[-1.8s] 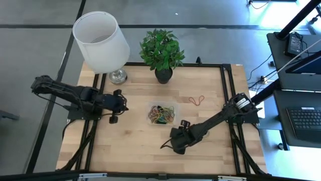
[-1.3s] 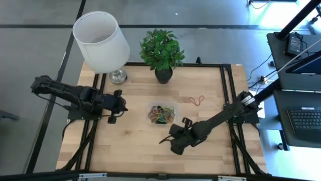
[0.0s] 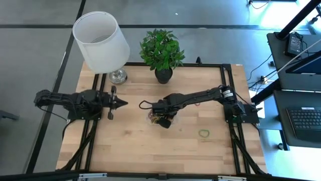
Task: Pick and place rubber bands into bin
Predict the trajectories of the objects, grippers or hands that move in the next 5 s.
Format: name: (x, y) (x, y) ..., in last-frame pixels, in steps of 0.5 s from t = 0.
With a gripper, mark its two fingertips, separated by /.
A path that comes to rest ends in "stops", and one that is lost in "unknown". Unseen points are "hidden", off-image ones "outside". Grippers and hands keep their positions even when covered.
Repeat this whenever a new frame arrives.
robot's right gripper: (169, 115)/(170, 114) (169, 116)/(171, 113) (171, 116)/(172, 112) (178, 105)/(178, 103) (192, 101)/(193, 99) (195, 101)/(196, 99) (193, 100)/(194, 99) (193, 95)/(196, 92) (194, 101)/(200, 96) (196, 106)/(200, 104) (201, 109)/(201, 109)

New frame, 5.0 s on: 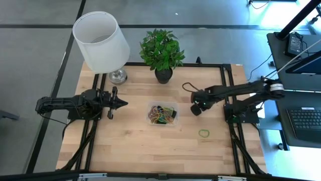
robot's right gripper: (201, 109)/(201, 109) (191, 106)/(191, 106) (164, 109)/(164, 109) (165, 114)/(165, 114) (170, 114)/(174, 112) (184, 114)/(188, 110) (204, 128)/(206, 124) (211, 136)/(212, 131) (203, 137)/(204, 132) (199, 134)/(200, 132) (200, 133)/(200, 133)

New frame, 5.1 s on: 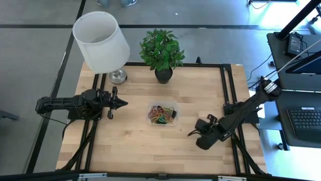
robot's right gripper: (200, 132)/(200, 132) (184, 119)/(184, 119) (168, 119)/(168, 119) (169, 122)/(169, 122) (167, 123)/(169, 119) (169, 117)/(170, 113) (187, 113)/(187, 113) (196, 110)/(196, 110) (201, 106)/(201, 106) (202, 105)/(202, 105) (202, 104)/(202, 104)

